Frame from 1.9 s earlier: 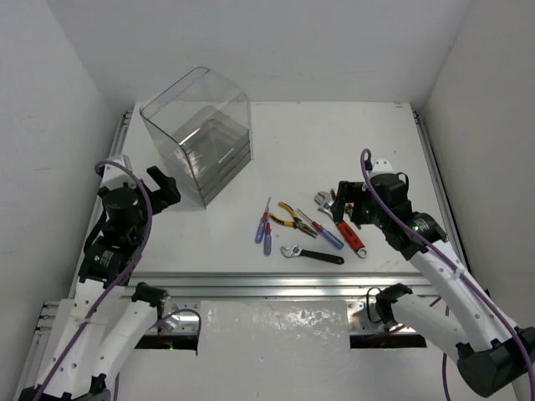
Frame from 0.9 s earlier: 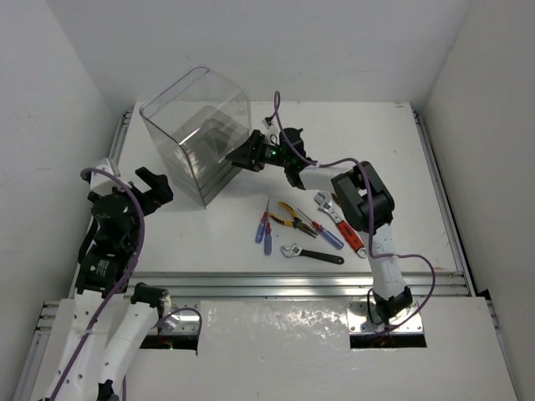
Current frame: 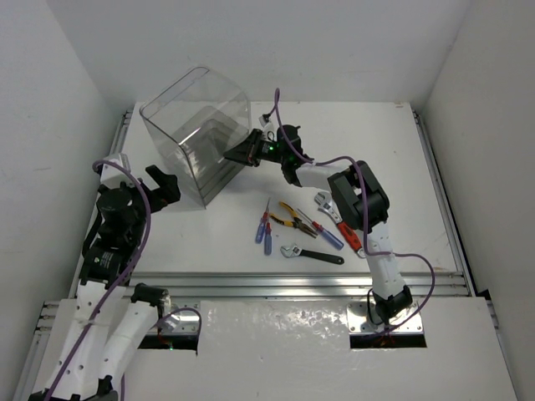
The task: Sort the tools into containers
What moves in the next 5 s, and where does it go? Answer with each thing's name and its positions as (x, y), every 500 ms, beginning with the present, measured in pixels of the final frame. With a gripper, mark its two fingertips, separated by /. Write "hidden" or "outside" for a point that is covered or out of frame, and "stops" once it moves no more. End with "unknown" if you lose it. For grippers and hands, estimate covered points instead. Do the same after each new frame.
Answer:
clear hinged lid: (197, 117) (197, 116) (196, 112) (197, 106) (197, 101) (198, 90) (199, 80) (196, 69) (180, 62) (164, 57) (161, 55)
robot's left gripper: (145, 187)/(175, 176) (147, 187)/(176, 176) (144, 157)/(164, 148) (155, 137)/(155, 137) (166, 131)/(166, 131) (175, 121)/(175, 121) (179, 110)/(179, 110) (171, 92)/(171, 92) (148, 68)/(148, 68) (141, 69)/(144, 67) (139, 71)/(144, 67)
robot's right gripper: (224, 154)/(224, 155) (226, 155)/(226, 155) (230, 143)/(230, 143) (231, 129)/(231, 129) (229, 123)/(229, 123) (227, 108)/(227, 108) (222, 103)/(223, 105) (229, 120)/(235, 127) (268, 148)/(278, 153) (292, 179)/(316, 175) (302, 206)/(327, 198)

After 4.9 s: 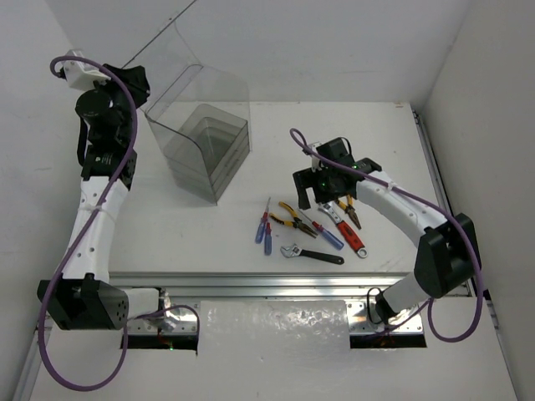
red-handled adjustable wrench: (341, 225) (341, 225) (341, 223) (339, 218) (339, 217) (339, 217) (339, 217) (332, 218) (312, 215) (292, 204) (288, 196)
robot's left gripper: (137, 69)/(141, 67) (137, 81)/(153, 70) (149, 125)/(171, 115) (153, 149)/(177, 142) (158, 154)/(182, 149) (158, 155)/(183, 149) (161, 157)/(185, 151) (211, 177)/(230, 171) (257, 184)/(273, 180) (277, 170)/(293, 168) (207, 171)/(229, 160)
robot's right gripper: (300, 205)/(325, 197) (307, 216)/(329, 208) (328, 225)/(343, 221) (327, 219)/(339, 214) (323, 203)/(335, 198) (324, 206)/(336, 202) (324, 207)/(335, 203) (322, 206)/(325, 205) (315, 182)/(318, 180) (304, 173)/(306, 172) (284, 190)/(296, 179)

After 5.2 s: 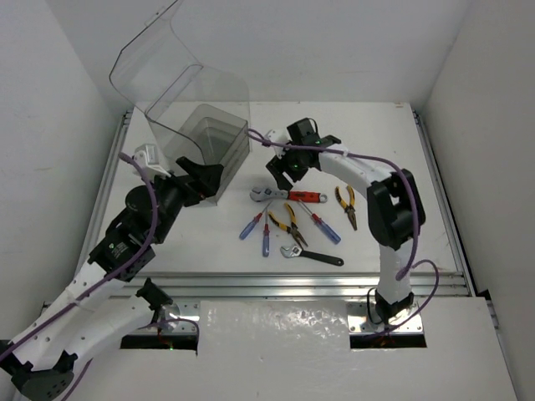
red-handled adjustable wrench: (288, 195) (288, 194) (289, 192) (294, 189) (306, 186) (309, 181) (304, 190) (291, 180) (250, 128) (222, 112) (205, 119)
robot's left gripper: (199, 175)/(224, 166) (191, 186)/(218, 180) (189, 189)/(217, 184) (188, 191)/(216, 185) (212, 190)/(238, 186) (251, 177)/(273, 175) (275, 157)/(291, 152) (292, 160)/(293, 159) (262, 113)/(264, 113) (223, 68)/(226, 68) (204, 95)/(208, 95)
robot's right gripper: (280, 187)/(291, 173) (280, 201)/(286, 188) (282, 191)/(285, 185) (287, 187)/(288, 185) (300, 186)/(303, 184) (304, 167)/(307, 165) (296, 181)/(299, 179) (290, 182)/(293, 180) (295, 180)/(319, 165) (306, 194)/(332, 179) (310, 203)/(335, 189)

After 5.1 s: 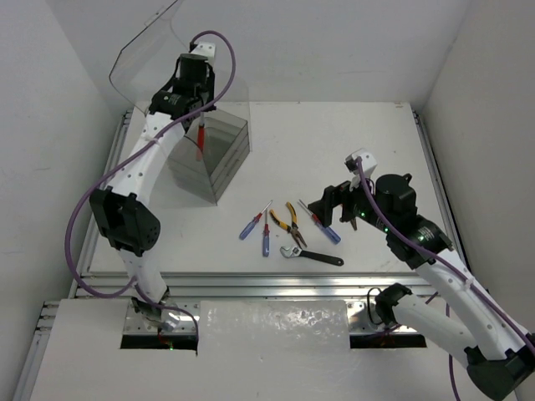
red-handled adjustable wrench: (201, 122) (204, 127) (209, 145) stops
black-handled adjustable wrench: (312, 256) (312, 256) (312, 256) (312, 256) (312, 256) (311, 257) (309, 256) (306, 245) (292, 219) (289, 218) (258, 151)
robot's left gripper: (203, 97)/(206, 97) (199, 99)/(208, 99) (188, 96)/(216, 92) (151, 139)/(184, 135) (168, 176)/(198, 173) (172, 179)/(201, 177) (174, 178)/(203, 177) (190, 181)/(215, 179) (250, 198)/(267, 197) (280, 197)/(284, 196) (277, 148)/(278, 148)
robot's right gripper: (309, 204)/(334, 190) (303, 213)/(325, 199) (300, 216)/(323, 203) (286, 222)/(303, 215) (295, 252)/(305, 242) (302, 258)/(308, 251) (303, 259)/(305, 257) (301, 242)/(303, 240) (289, 214)/(291, 213) (280, 214)/(282, 213) (280, 205)/(305, 192)

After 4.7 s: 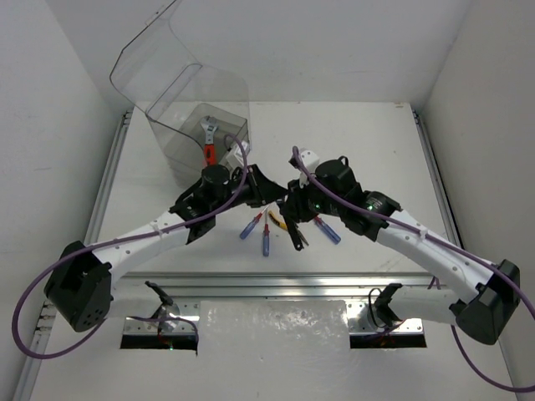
clear hinged lid: (155, 58) (155, 58) (155, 58) (154, 58) (152, 58) (152, 58) (152, 57) (174, 83) (197, 113) stops
black-handled adjustable wrench: (288, 217) (234, 100) (215, 117) (204, 131) (201, 138) stops
robot's left gripper: (287, 191)/(288, 191) (237, 81)/(238, 81) (206, 94)/(208, 94) (184, 95)/(208, 96) (125, 50)/(158, 35) (29, 8)/(29, 8) (113, 85)/(113, 85) (149, 58)/(149, 58) (142, 85)/(156, 72) (149, 169)/(173, 161) (150, 171)/(176, 163)
robot's right gripper: (280, 210)/(284, 208) (295, 202)/(322, 189) (298, 215)/(324, 199) (292, 220)/(317, 204) (292, 224)/(316, 207) (293, 229)/(316, 211) (293, 235)/(314, 216) (291, 238)/(311, 218) (280, 209)/(302, 201) (241, 162)/(247, 170) (234, 153)/(236, 157)

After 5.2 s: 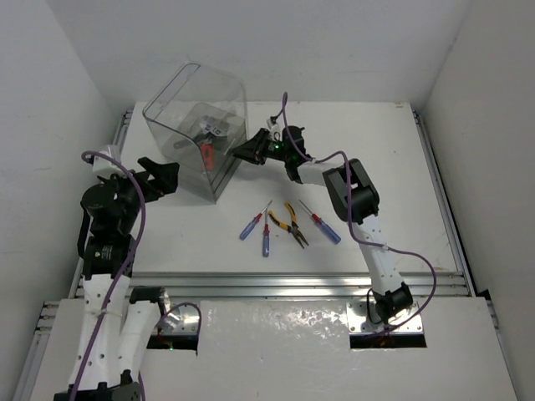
clear plastic drawer: (209, 154) (209, 154) (222, 159) (227, 161) stops
large blue screwdriver: (321, 224) (321, 224) (321, 224) (321, 224) (330, 237) (335, 248) (321, 233) (270, 172) (242, 152) (235, 163) (233, 165)
robot's right gripper: (232, 151)/(234, 153) (232, 152)/(232, 153) (245, 159)/(245, 159) (269, 162)/(283, 170) (312, 227)/(323, 223) (322, 229)/(322, 229) (313, 207)/(313, 207) (282, 143)/(282, 143) (255, 127)/(255, 127) (239, 115)/(259, 130) (247, 194)/(272, 194)

